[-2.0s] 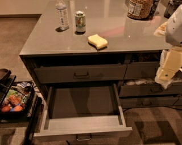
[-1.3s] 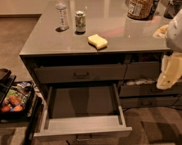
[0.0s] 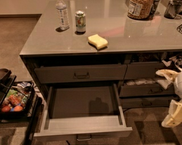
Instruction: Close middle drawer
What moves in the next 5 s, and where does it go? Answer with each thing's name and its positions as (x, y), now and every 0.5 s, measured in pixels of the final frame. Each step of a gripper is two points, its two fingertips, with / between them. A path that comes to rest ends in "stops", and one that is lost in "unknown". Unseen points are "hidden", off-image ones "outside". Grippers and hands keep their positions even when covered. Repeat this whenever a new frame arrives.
robot gripper: (157, 73)/(164, 125) (150, 87)/(156, 138) (142, 109)/(146, 144) (136, 126)/(139, 144) (132, 124)/(134, 144) (125, 122)/(126, 144) (123, 127)/(123, 144) (119, 136)/(119, 144) (117, 144)/(117, 144) outside outside

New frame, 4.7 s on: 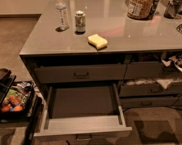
gray drawer with metal handle: (83, 112) (83, 112) (83, 112) (83, 112) (83, 110) (83, 109) (83, 104) (83, 99) (83, 98) stops
robot gripper: outside outside outside (110, 140)/(110, 143) (109, 137)/(109, 139) (106, 133)/(106, 135) (102, 122)/(102, 124) (99, 113)/(99, 115) (99, 113)/(99, 116) (99, 114)/(99, 116) (99, 111)/(99, 113)

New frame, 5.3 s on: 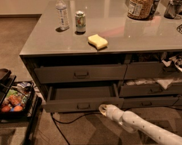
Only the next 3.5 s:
gray drawer with metal handle: (83, 97) (83, 94) (83, 92) (83, 91) stops
robot gripper: (100, 107)/(99, 109) (97, 102)/(97, 104) (95, 100)/(95, 102) (91, 96)/(91, 98) (90, 95)/(90, 97) (90, 97)/(90, 98) (92, 101)/(92, 103) (95, 107)/(94, 109)

